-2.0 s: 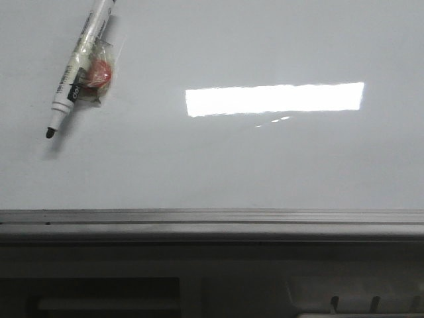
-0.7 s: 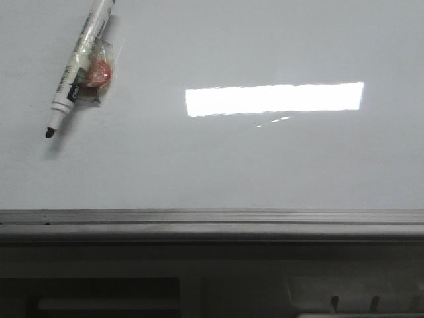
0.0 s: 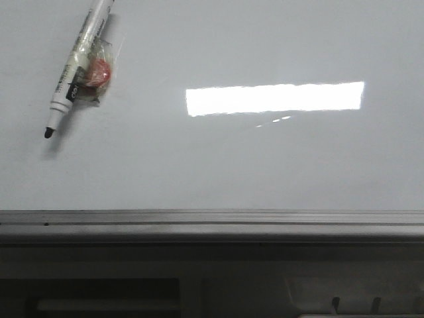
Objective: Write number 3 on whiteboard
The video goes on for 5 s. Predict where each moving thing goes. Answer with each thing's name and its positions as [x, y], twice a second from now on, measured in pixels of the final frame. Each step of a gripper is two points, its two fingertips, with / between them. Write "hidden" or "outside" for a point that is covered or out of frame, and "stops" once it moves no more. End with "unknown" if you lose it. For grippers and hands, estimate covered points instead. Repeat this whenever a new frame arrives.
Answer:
white marker with taped red magnet: [85, 65] [85, 65] [86, 64] [88, 64] [151, 35] [191, 37] [207, 29] [216, 25] [214, 30] [228, 16] [242, 2]
left gripper: outside outside outside [89, 111]/[72, 93] [131, 93]/[128, 60] [142, 113]/[145, 66] [155, 106]/[157, 59] [164, 101]/[167, 54] [156, 113]/[162, 65] outside outside

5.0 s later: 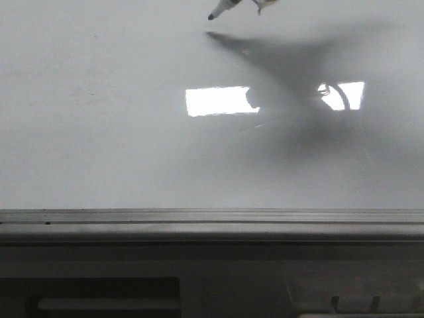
white marker with taped red magnet: [242, 2] [282, 12] [318, 25] [316, 41] [352, 60] [328, 101] hidden hidden hidden hidden hidden
right gripper: outside outside outside [318, 6]/[348, 10] [351, 22]/[382, 26] [322, 63]/[361, 68] outside outside outside outside outside

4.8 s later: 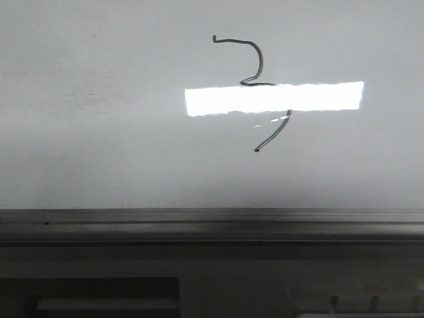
white marker with taped red magnet: hidden hidden [91, 8] [109, 27] [130, 50] [142, 64] stops
left gripper: outside outside [118, 15]/[94, 21] [140, 39]/[105, 46] [167, 69]/[119, 76] outside outside outside outside outside outside

